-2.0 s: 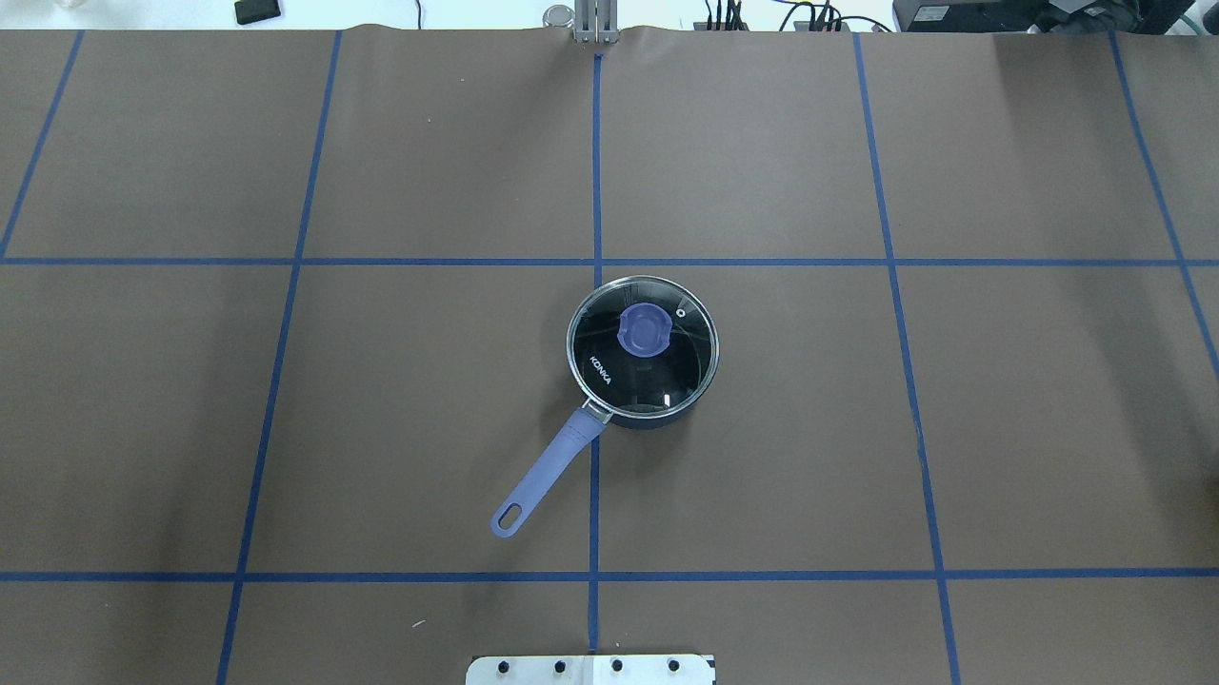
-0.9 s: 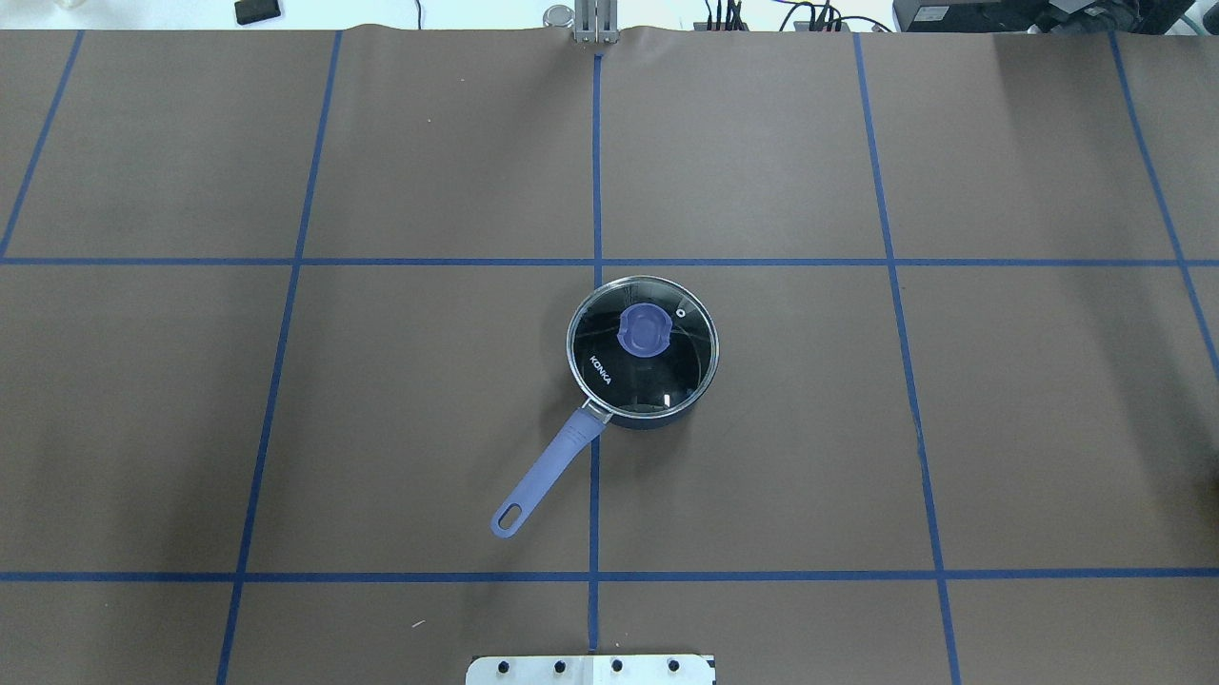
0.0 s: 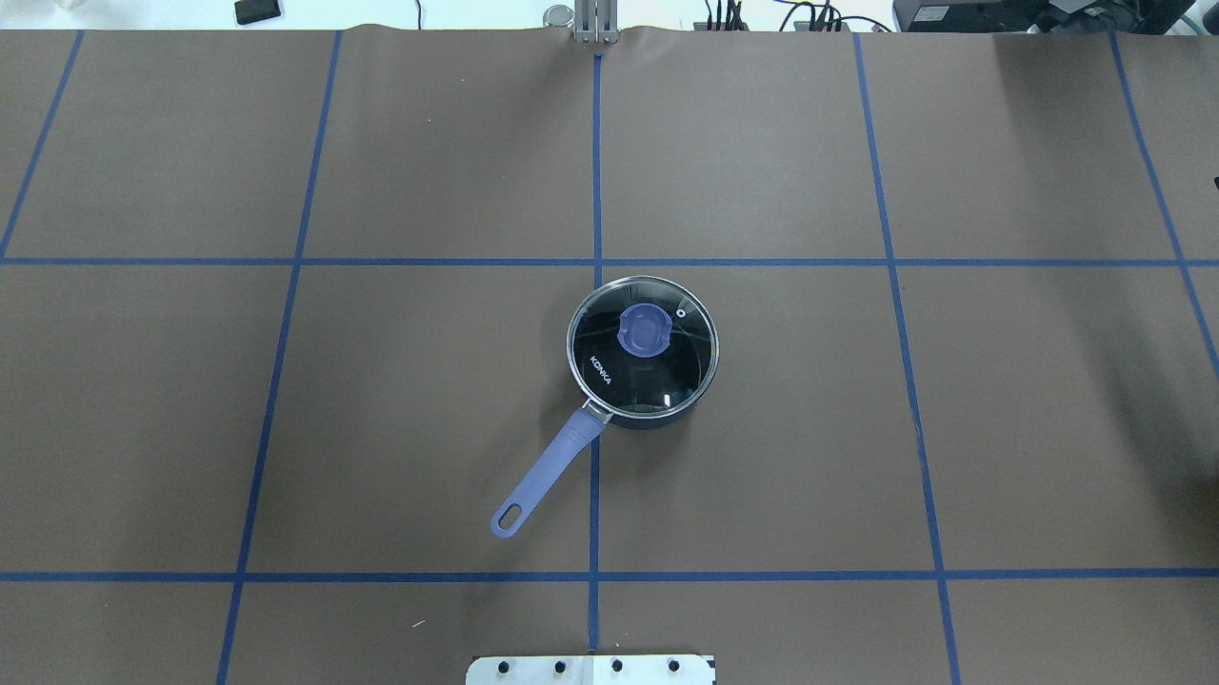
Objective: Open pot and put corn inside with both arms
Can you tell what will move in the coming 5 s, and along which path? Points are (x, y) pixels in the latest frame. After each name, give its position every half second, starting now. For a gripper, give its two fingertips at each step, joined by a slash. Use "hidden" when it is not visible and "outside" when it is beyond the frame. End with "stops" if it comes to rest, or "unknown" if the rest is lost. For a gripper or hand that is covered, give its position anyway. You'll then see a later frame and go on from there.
glass lid with blue knob: (642, 346) (642, 346) (642, 346) (642, 346) (642, 346) (642, 346) (642, 346) (642, 346) (645, 345) (559, 334) (413, 321)
robot's left gripper: outside (140, 162)/(211, 171) (345, 228)/(428, 232) (523, 274)/(608, 275) (578, 301)/(660, 304) (599, 316)/(678, 318) (606, 326)/(681, 330) (620, 331)/(672, 334) (624, 330)/(675, 333) (597, 318)/(651, 323) (426, 287)/(479, 303)

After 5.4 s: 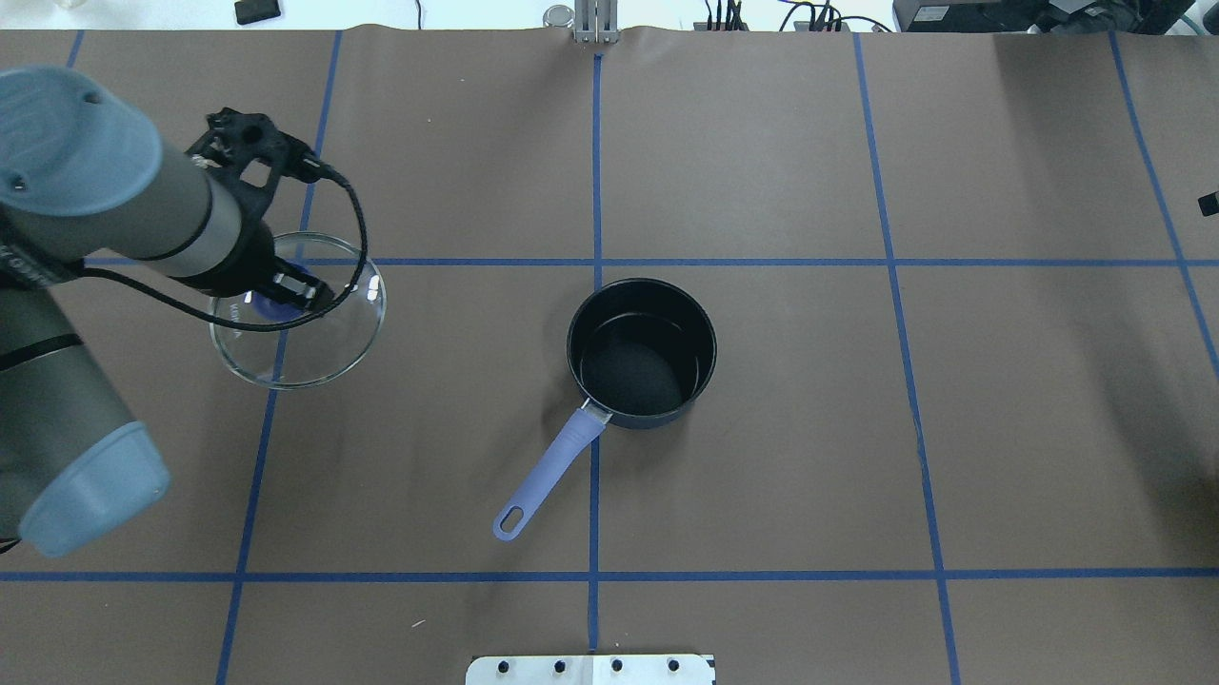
glass lid with blue knob: (297, 310) (172, 375) (118, 414) (101, 431) (108, 432) stops
robot's left gripper: (274, 284)/(324, 307) (140, 350)/(185, 377) (66, 395)/(105, 423) (74, 410)/(107, 438) (81, 407)/(116, 437) (57, 380)/(109, 419) outside outside outside outside outside
robot's right gripper: (1206, 206)/outside (1207, 209)/outside (1207, 210)/outside (1207, 209)/outside (1206, 209)/outside (1203, 204)/outside (1199, 263)/outside outside outside outside outside

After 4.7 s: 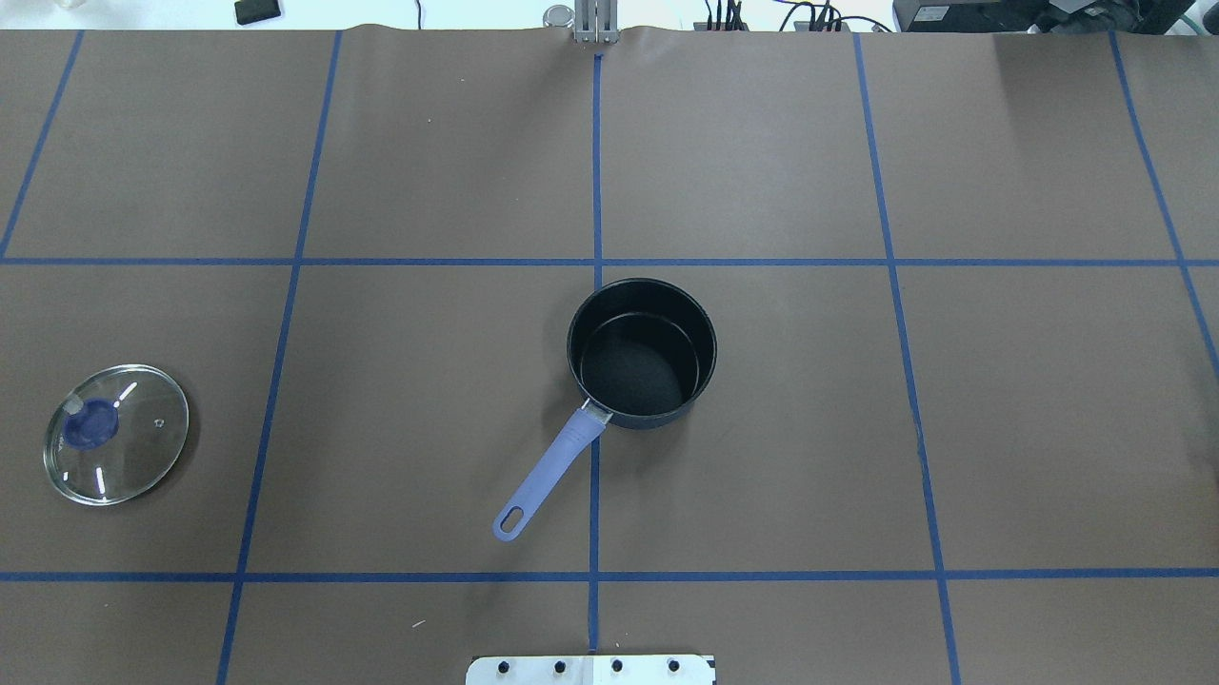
yellow corn cob: hidden hidden hidden (1196, 472) (1106, 382) (918, 319) (713, 290) (647, 336) (638, 359) (629, 363) (629, 363)
robot's right gripper: outside outside (1217, 492)/outside (1185, 469)/(1215, 466) (1074, 359)/(1104, 359) (891, 254)/(925, 257) (686, 258)/(723, 266) (633, 306)/(668, 312) (621, 322)/(660, 328) (618, 287)/(692, 299) (765, 219)/(844, 222)

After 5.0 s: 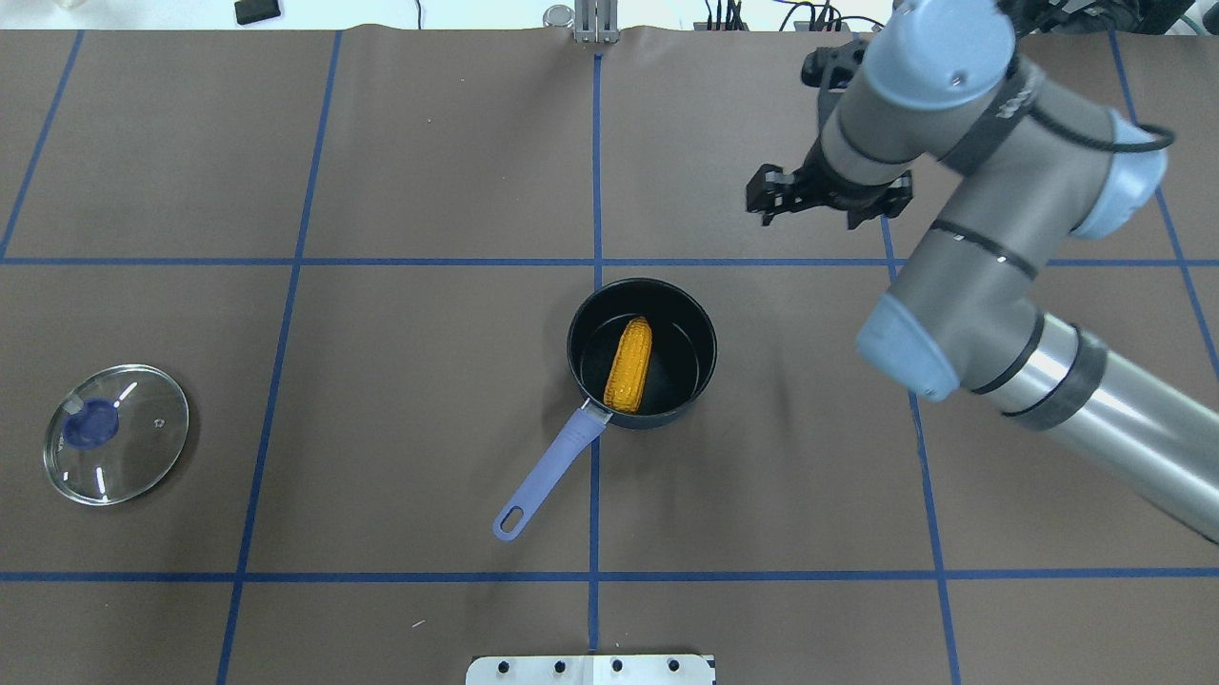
robot's right gripper: (763, 220)/(842, 223) (988, 159)/(1065, 144) outside outside outside stops

